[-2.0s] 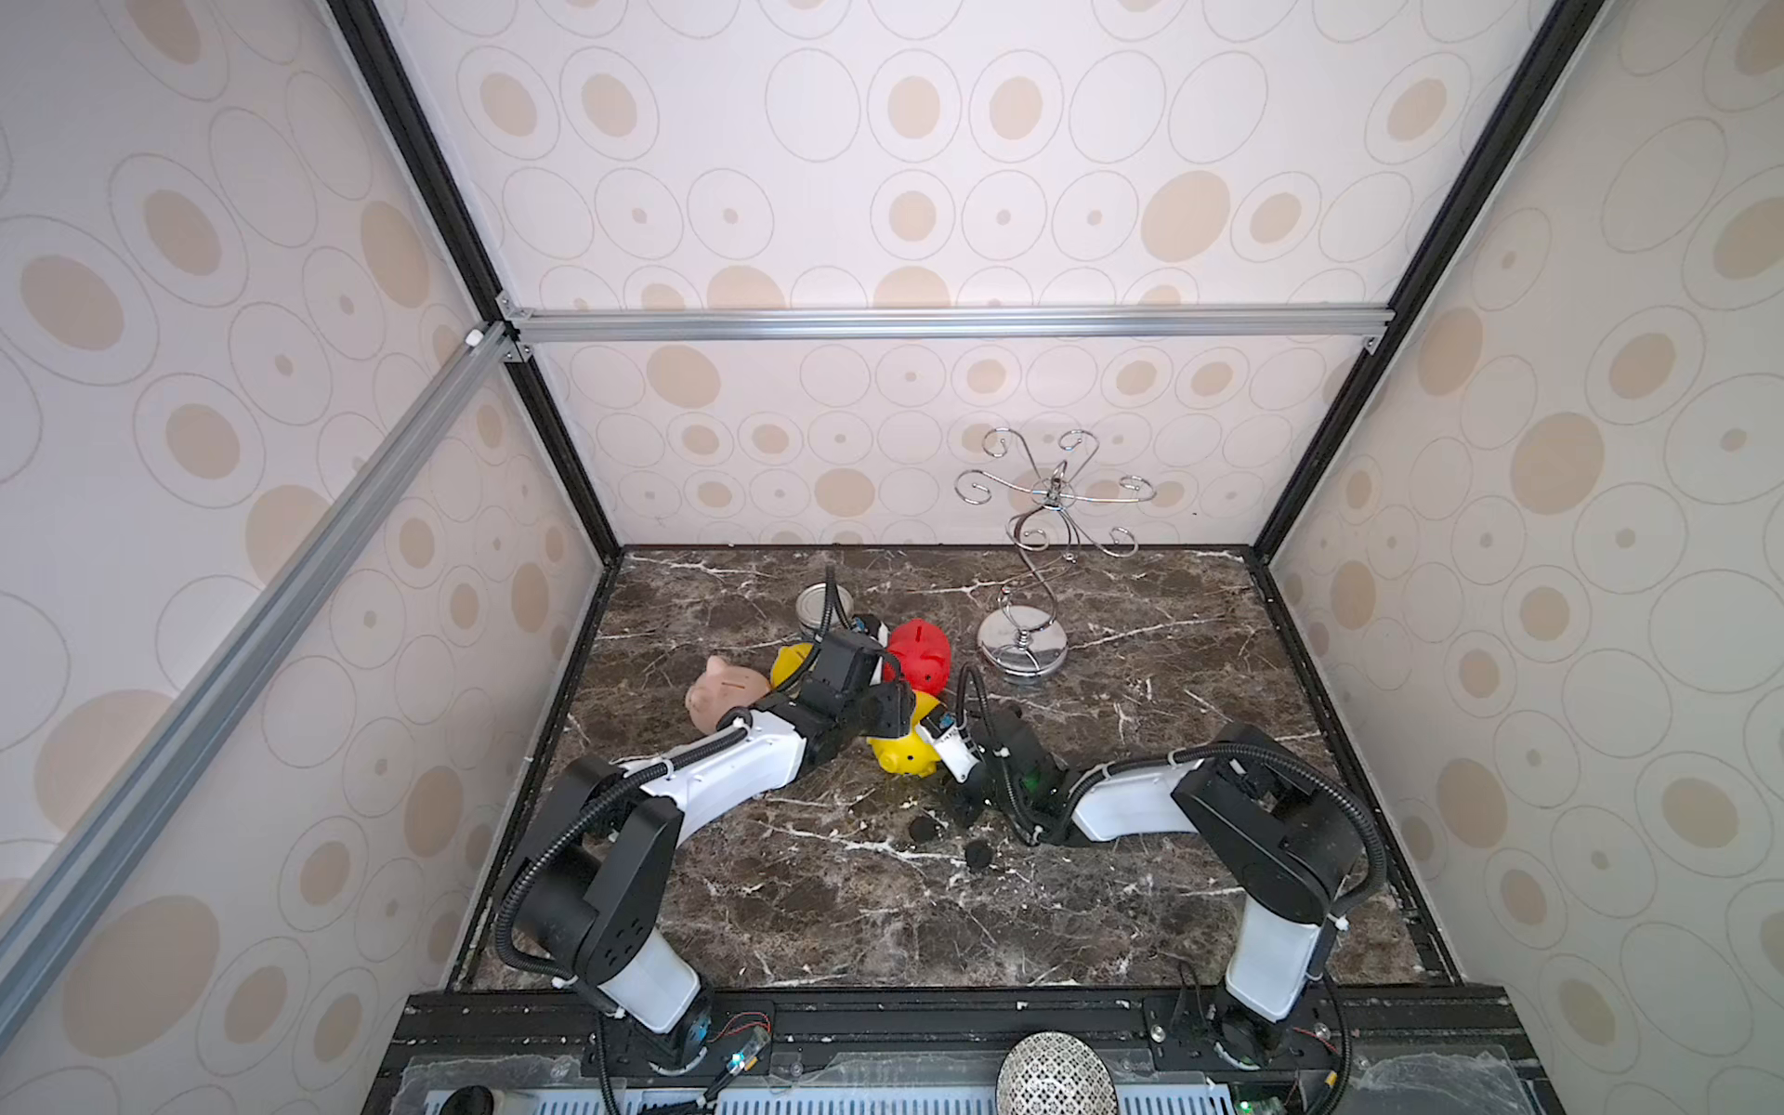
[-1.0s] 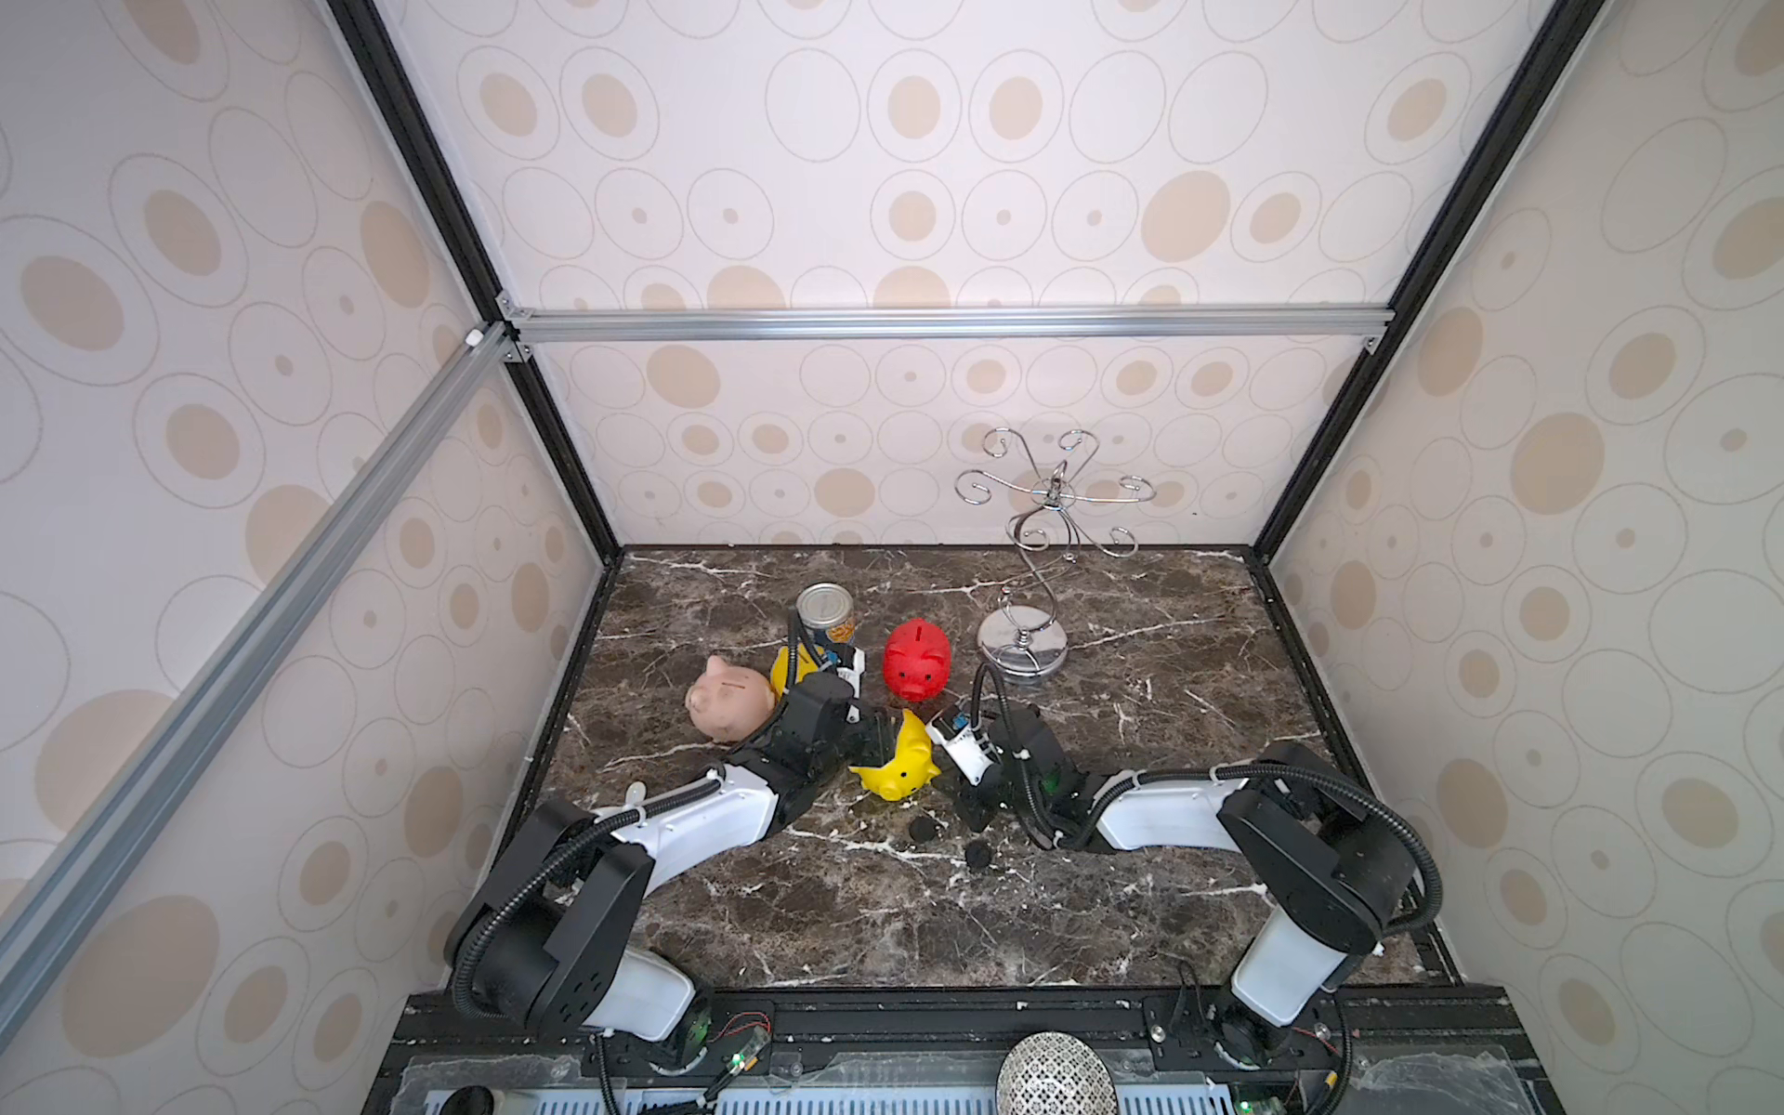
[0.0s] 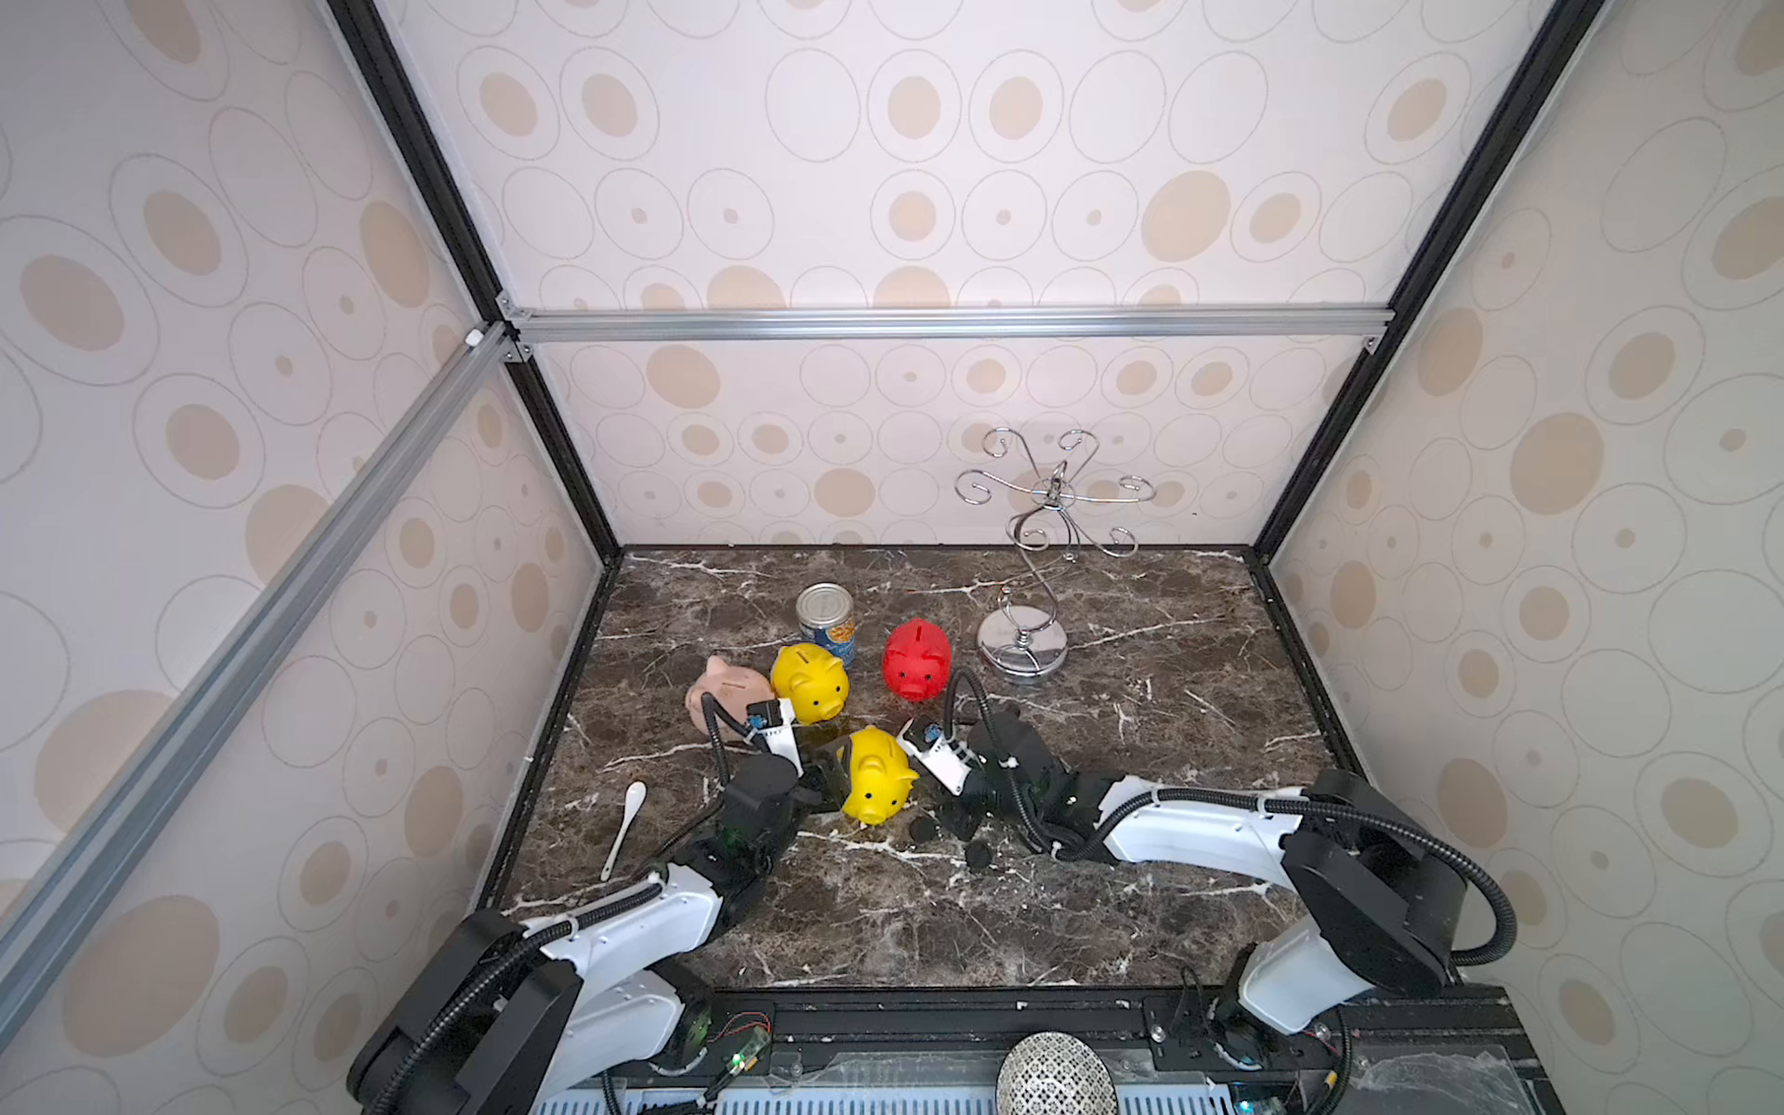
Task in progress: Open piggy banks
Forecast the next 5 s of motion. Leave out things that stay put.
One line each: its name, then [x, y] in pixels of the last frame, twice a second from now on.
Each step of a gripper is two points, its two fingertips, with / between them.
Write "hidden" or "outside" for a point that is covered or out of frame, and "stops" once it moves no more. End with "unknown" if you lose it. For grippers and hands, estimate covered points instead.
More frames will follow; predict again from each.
yellow piggy bank: [875, 778] [884, 786] [911, 778] [964, 769] hidden [1034, 736] [1034, 724] stops
robot's left gripper: [816, 748]/[851, 744] [793, 786]/[836, 779] [832, 787]/[873, 783] [883, 756]/[927, 756] [825, 743]/[883, 737] [810, 742]/[870, 734] [806, 738]/[868, 731] [778, 674]/[848, 657] [789, 660]/[853, 646] [788, 660]/[845, 650] [803, 674]/[858, 670]
robot's right gripper: [911, 783]/[914, 777] [890, 791]/[911, 756] [930, 764]/[974, 727] [969, 750]/[1030, 723] [932, 767]/[1003, 751] [966, 757]/[1033, 752] [1005, 727]/[1070, 714] [1021, 713]/[1089, 696] [1011, 718]/[1079, 698] stops

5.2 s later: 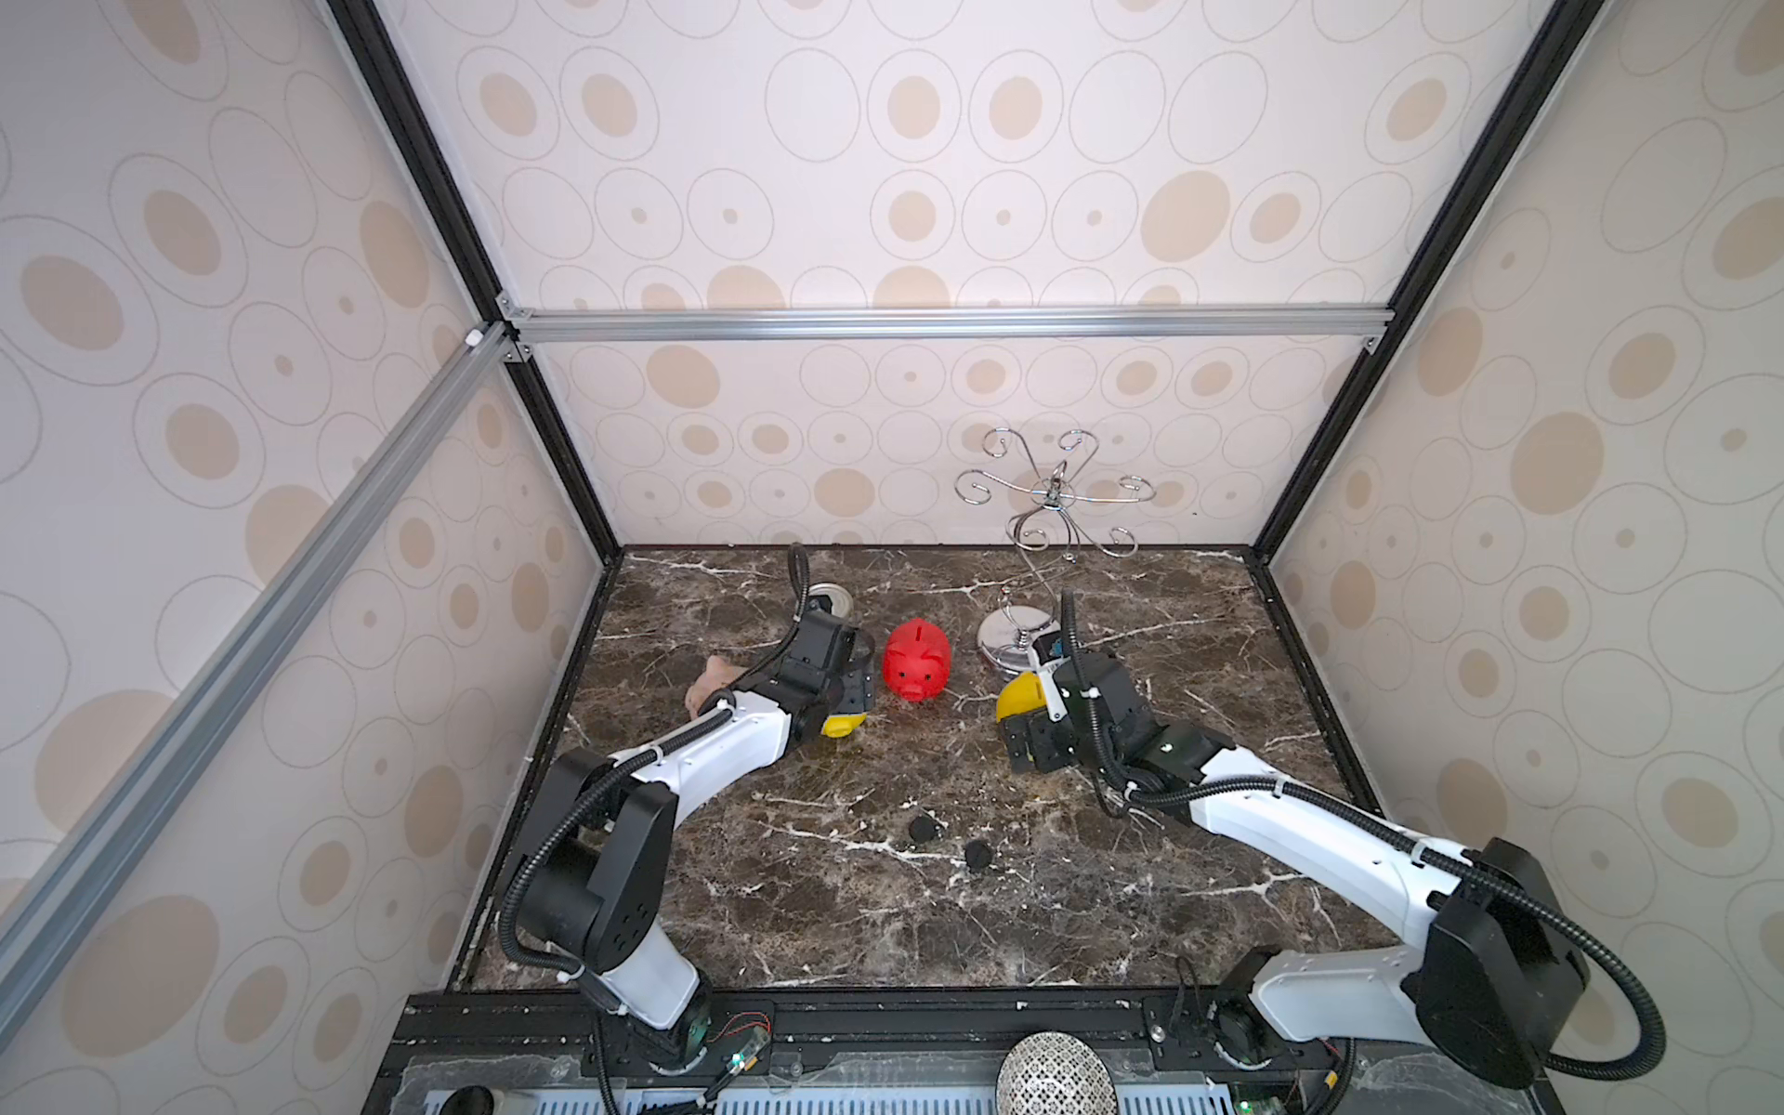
yellow piggy bank: [833, 700] [842, 711] [850, 722] [850, 737] [850, 780] [850, 783] [850, 783] [847, 767] stops
robot's left gripper: [811, 683]/[867, 681] [816, 737]/[874, 739] [819, 678]/[880, 677] [821, 689]/[873, 691] [821, 740]/[880, 738] [781, 711]/[851, 699] [726, 754]/[793, 728] [726, 755]/[792, 727] [740, 756]/[803, 728] [792, 733]/[847, 712] [785, 708]/[838, 687]
robot's right gripper: [1001, 724]/[1067, 702] [999, 720]/[1064, 698] [969, 730]/[1029, 704] [970, 729]/[1029, 703] [949, 750]/[1001, 720] [896, 778]/[947, 740] [825, 773]/[887, 742] [813, 752]/[867, 728] [843, 767]/[891, 733] [888, 717]/[930, 696] [851, 715]/[897, 691]

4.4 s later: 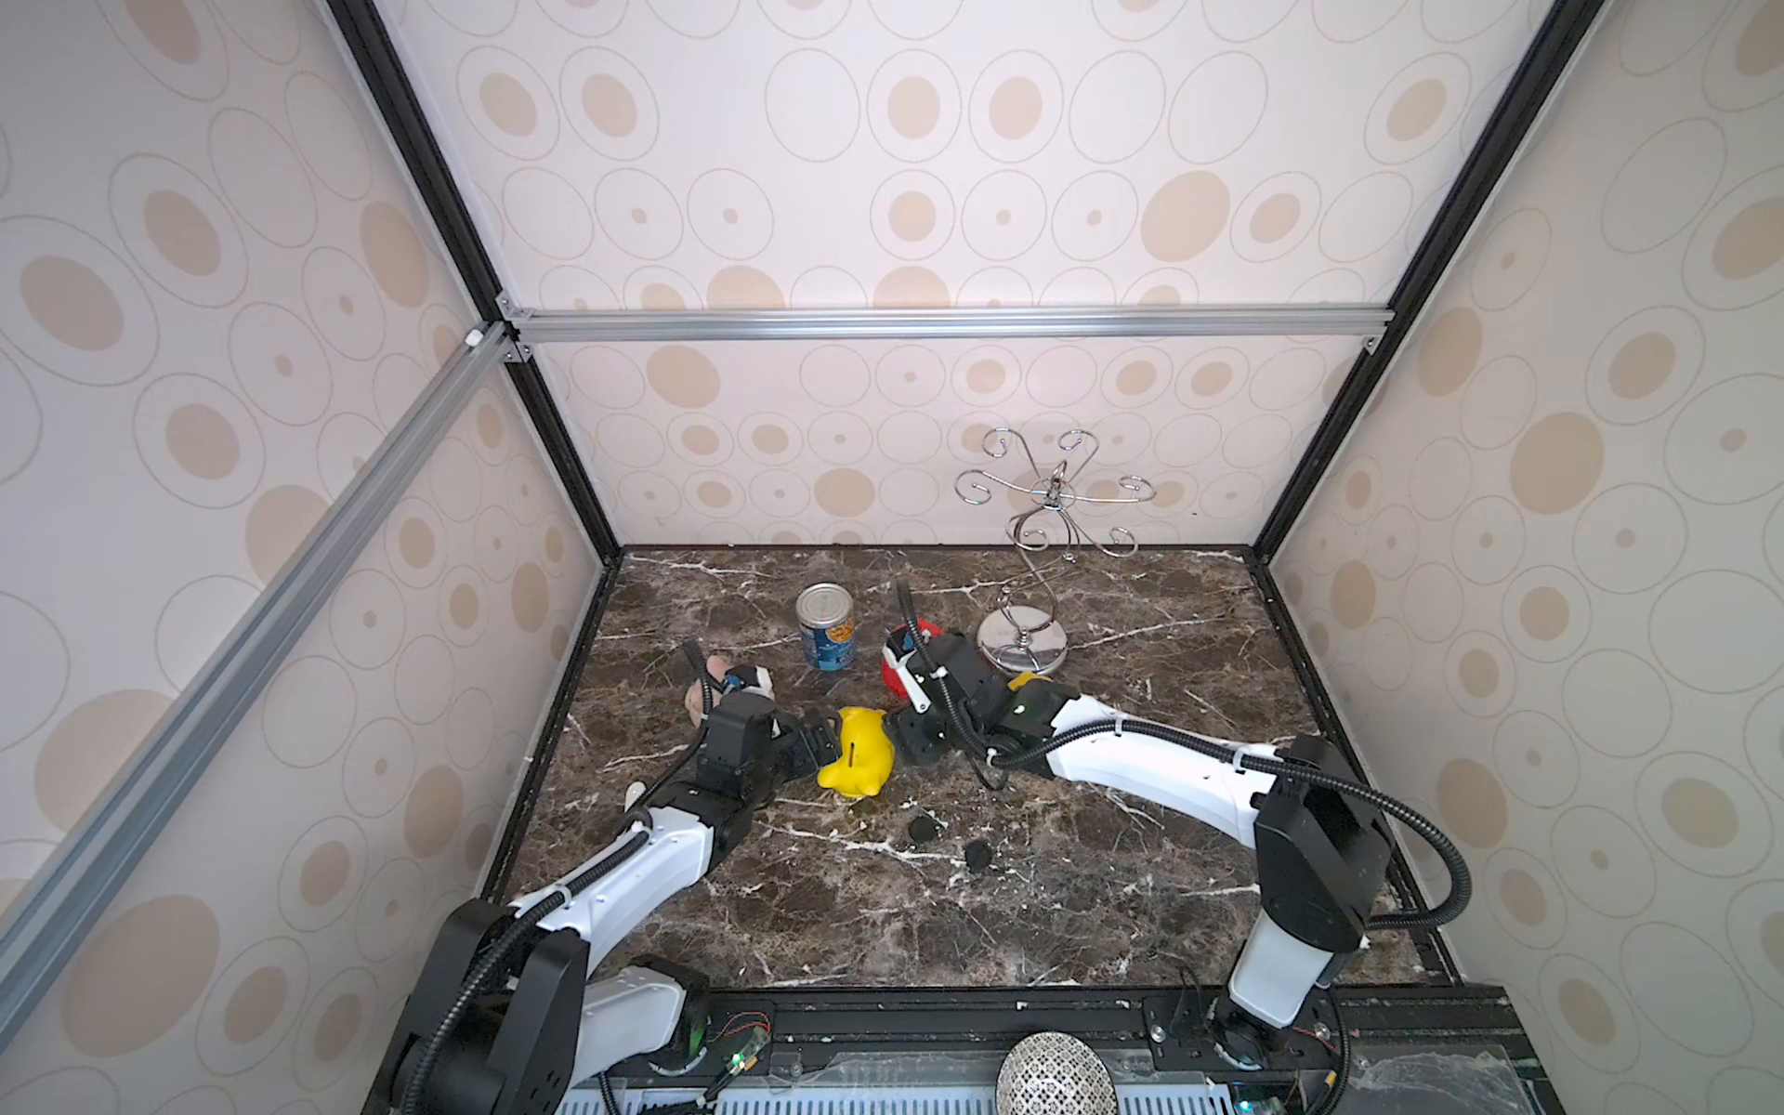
yellow piggy bank: [856, 753] [849, 755] [842, 758] [857, 777] [871, 796] [884, 806] [891, 803] [892, 803] [885, 797] [877, 793] [873, 788]
robot's left gripper: [780, 739]/[837, 717] [803, 719]/[854, 701] [733, 731]/[792, 702] [724, 744]/[784, 714] [723, 752]/[783, 722] [728, 759]/[788, 731] [748, 758]/[805, 731] [775, 764]/[831, 740] [788, 754]/[843, 731] [796, 742]/[847, 723] [790, 738]/[848, 717]
robot's right gripper: [882, 725]/[922, 701] [858, 717]/[903, 695] [801, 727]/[865, 699] [810, 729]/[871, 708] [822, 769]/[875, 745] [828, 765]/[877, 742] [887, 761]/[933, 727] [957, 851]/[979, 822] [927, 826]/[941, 805] [911, 820]/[917, 809] [883, 790]/[891, 776]

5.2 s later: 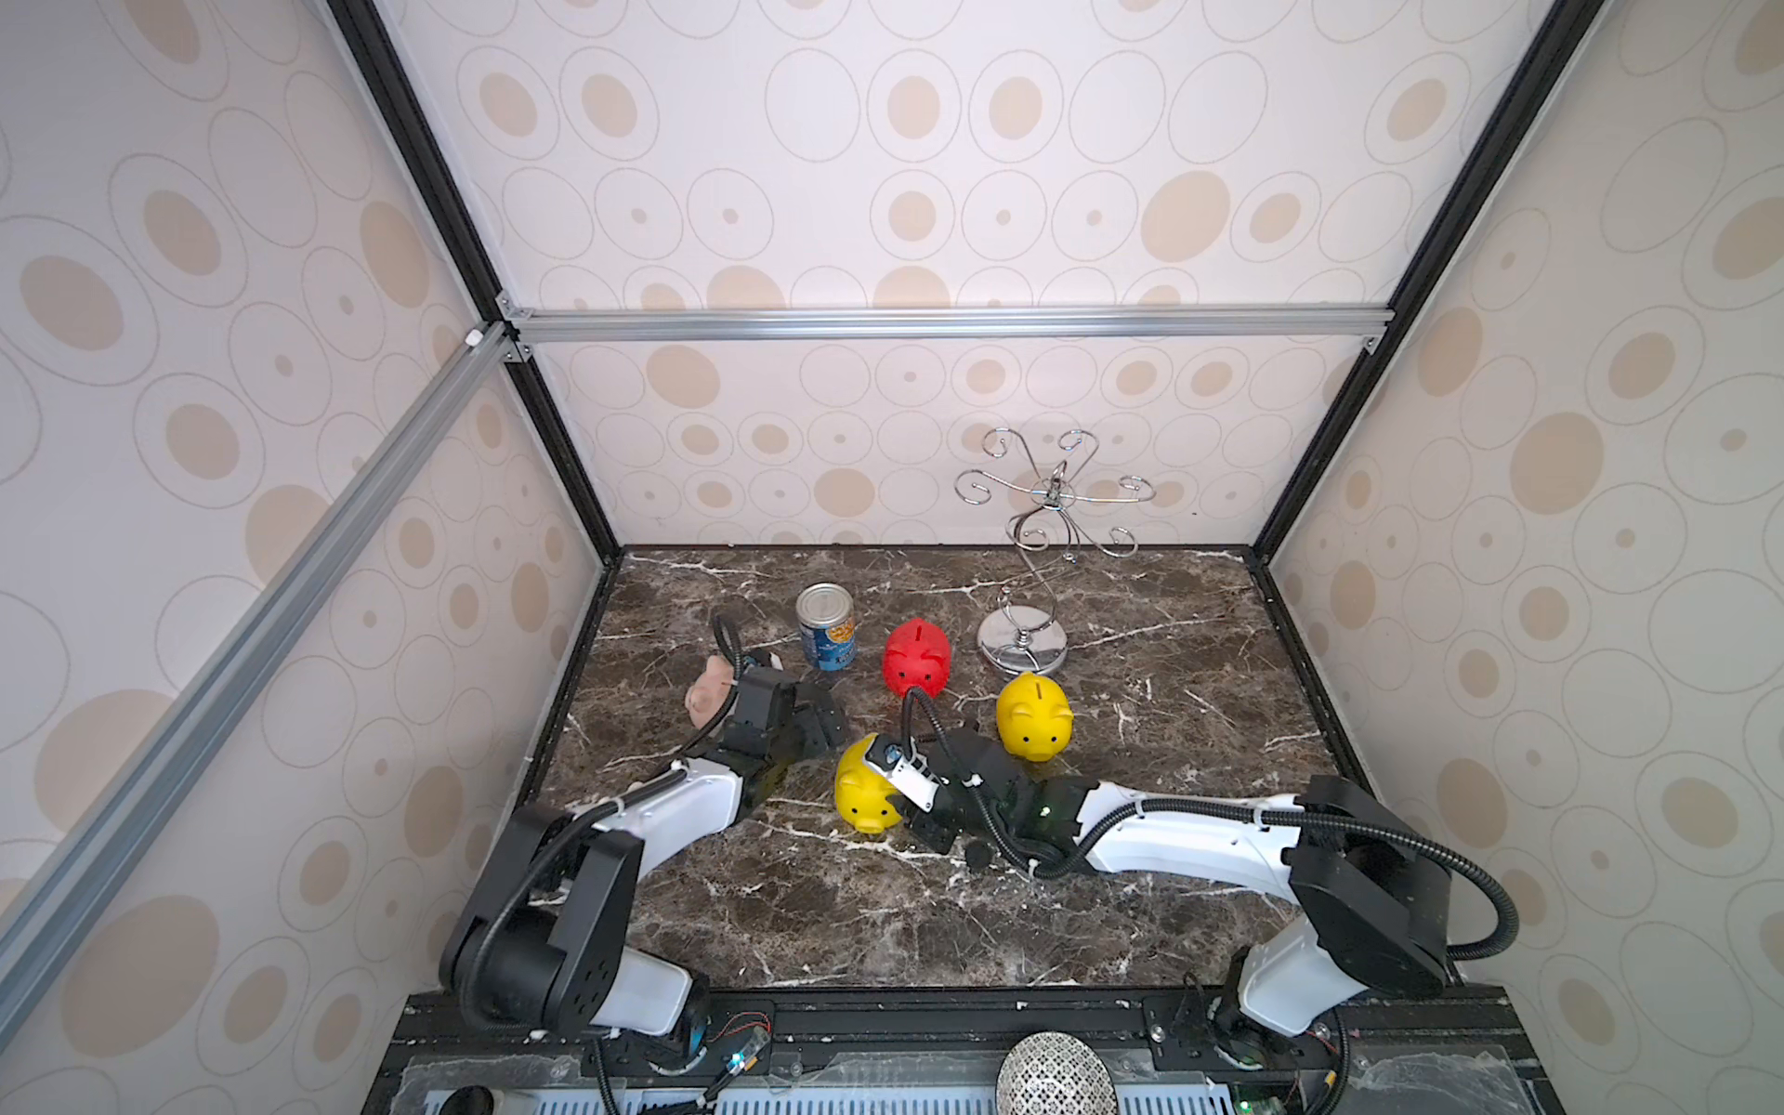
yellow piggy bank: [873, 786] [873, 786] [869, 784] [885, 779] [896, 776] [905, 774] [909, 773] [897, 779] [885, 784] stops
robot's left gripper: [781, 730]/[841, 708] [762, 735]/[823, 711] [764, 743]/[824, 719] [766, 743]/[826, 718] [770, 740]/[830, 716] [773, 743]/[832, 720] [809, 751]/[867, 734] [832, 740]/[888, 724] [813, 739]/[873, 722] [821, 756]/[884, 743] [818, 760]/[881, 747]
robot's right gripper: [885, 798]/[896, 777] [875, 784]/[886, 761] [876, 789]/[882, 775] [911, 800]/[919, 787] [955, 786]/[968, 770] [942, 732]/[960, 715] [943, 713]/[966, 695] [931, 766]/[950, 750] [898, 776]/[915, 761] [902, 774]/[920, 761] [908, 791]/[924, 779]

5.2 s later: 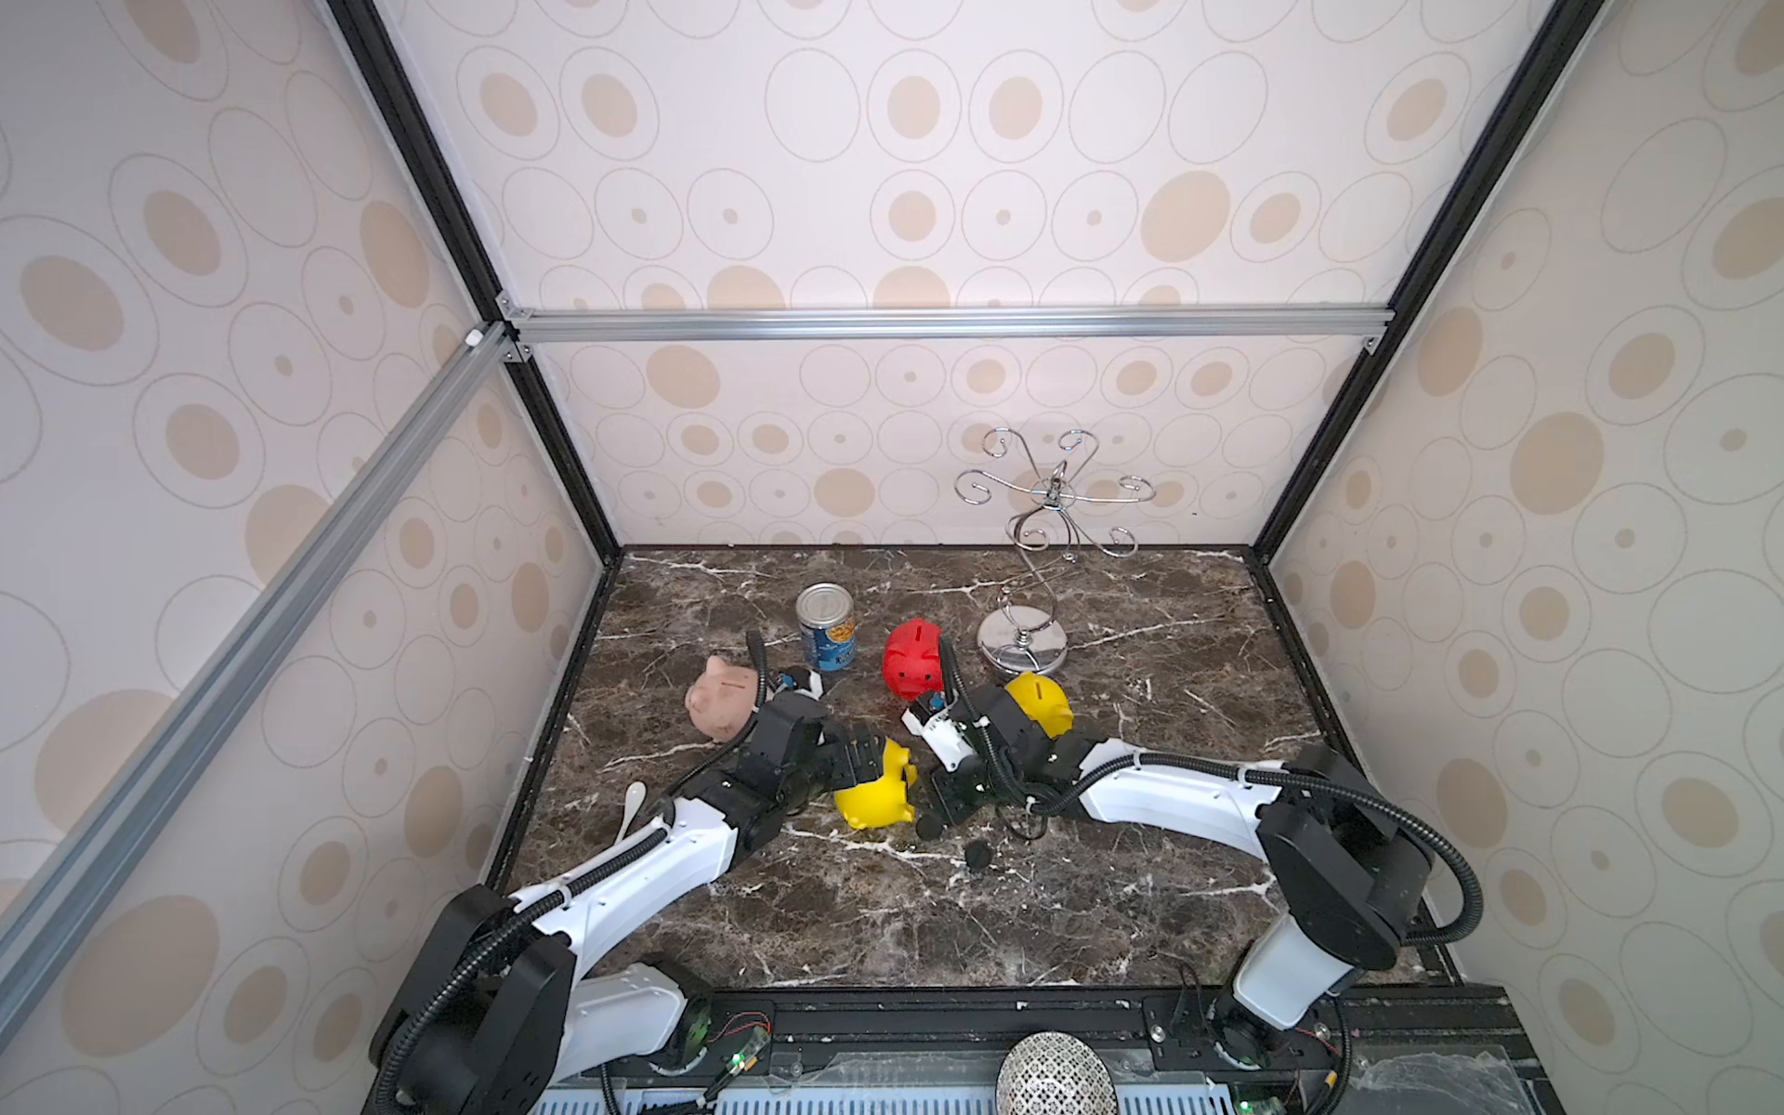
robot's right gripper: [905, 797]/[920, 786] [925, 797]/[941, 792] [911, 794]/[921, 796] [902, 792]/[911, 794] [898, 797]/[906, 800] [901, 791]/[909, 794] [904, 791]/[911, 793] [886, 791]/[893, 793] [880, 790]/[888, 791] stops

